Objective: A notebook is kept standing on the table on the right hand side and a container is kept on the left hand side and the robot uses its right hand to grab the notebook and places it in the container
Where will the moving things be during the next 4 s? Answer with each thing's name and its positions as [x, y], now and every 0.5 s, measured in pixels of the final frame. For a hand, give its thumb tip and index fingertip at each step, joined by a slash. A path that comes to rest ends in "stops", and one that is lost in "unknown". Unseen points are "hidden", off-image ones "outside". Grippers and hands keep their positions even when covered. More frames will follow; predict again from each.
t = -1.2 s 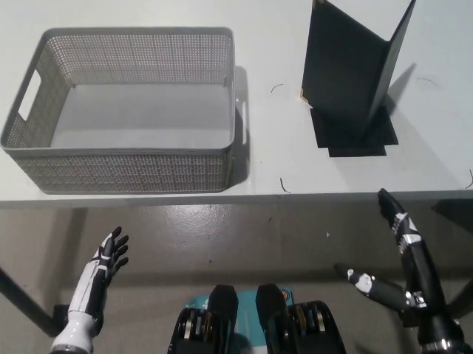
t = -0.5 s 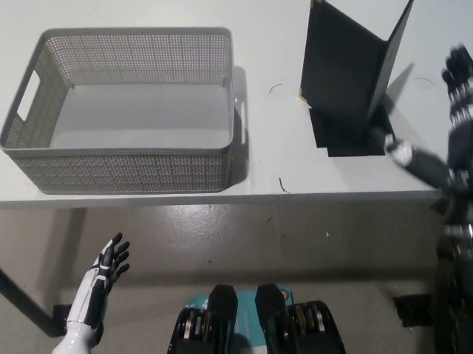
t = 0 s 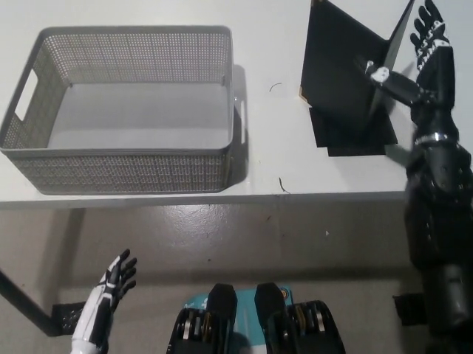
black notebook: [356, 65] [348, 63] [371, 70] [369, 14] hidden hidden [150, 70] [164, 124] [165, 124]
left robot hand: [117, 265]/[128, 250] [123, 282]/[137, 264] [122, 284]/[137, 264] [121, 284]/[136, 264] [123, 285]/[138, 265] [126, 284]/[141, 265] [131, 283]/[145, 264] [137, 285]/[150, 265] [140, 287]/[152, 268]
right robot hand: [358, 61]/[429, 1] [319, 90]/[374, 42] [343, 94]/[378, 65] [355, 22]/[387, 14] outside outside [138, 53]/[157, 9] [112, 9]/[163, 0] outside

